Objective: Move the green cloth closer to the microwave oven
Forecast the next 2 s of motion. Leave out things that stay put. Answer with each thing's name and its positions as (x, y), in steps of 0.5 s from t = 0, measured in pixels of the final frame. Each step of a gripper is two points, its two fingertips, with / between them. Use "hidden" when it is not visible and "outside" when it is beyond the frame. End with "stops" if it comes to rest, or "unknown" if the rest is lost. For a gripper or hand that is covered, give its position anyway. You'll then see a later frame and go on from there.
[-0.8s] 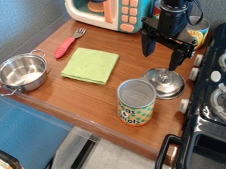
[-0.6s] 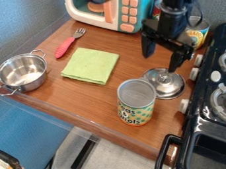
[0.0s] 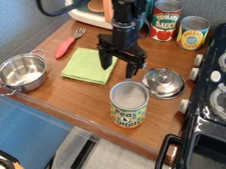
green cloth: (91, 66) (91, 66) (93, 62) (97, 55) (111, 43)
black robot gripper: (106, 68)/(129, 78) (80, 70)/(103, 79) (67, 67)/(89, 76) (74, 58)/(93, 66) (90, 44)/(107, 51)

